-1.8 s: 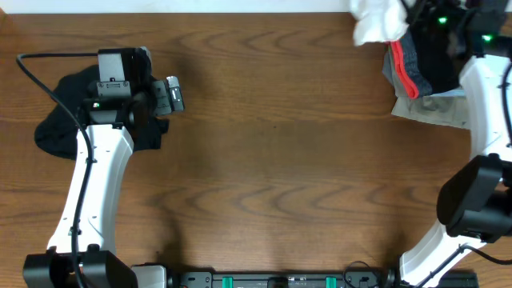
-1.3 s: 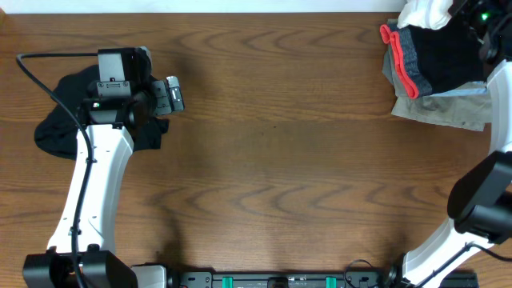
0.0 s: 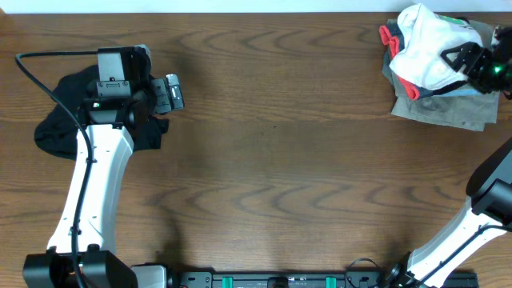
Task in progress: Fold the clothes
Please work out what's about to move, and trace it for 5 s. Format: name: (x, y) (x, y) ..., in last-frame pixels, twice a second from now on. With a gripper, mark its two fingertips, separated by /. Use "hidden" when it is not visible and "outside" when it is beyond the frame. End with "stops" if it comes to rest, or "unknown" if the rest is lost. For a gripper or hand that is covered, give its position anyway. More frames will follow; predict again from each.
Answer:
white shirt with green print: (434, 47) (432, 49) (432, 49) (431, 50) (427, 54) stops
robot's right gripper: (444, 55)/(461, 71) (484, 50)/(493, 53) (485, 34)/(485, 34) (428, 32)/(445, 35) (415, 38)/(444, 46) (435, 12)/(474, 21) (391, 10)/(428, 11) (339, 41)/(366, 43) (338, 69)/(381, 40) (365, 142)/(409, 129) (360, 162)/(402, 150)

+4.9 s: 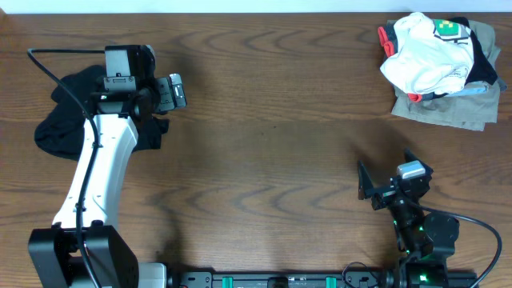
robot's left gripper: (141, 92)/(180, 86) (141, 92)/(180, 86) (141, 92)/(180, 86) (141, 92)/(180, 86) (138, 95)/(178, 88) (135, 142)/(176, 139) (139, 163)/(180, 161) (138, 167)/(179, 164) (133, 166)/(175, 164) stops

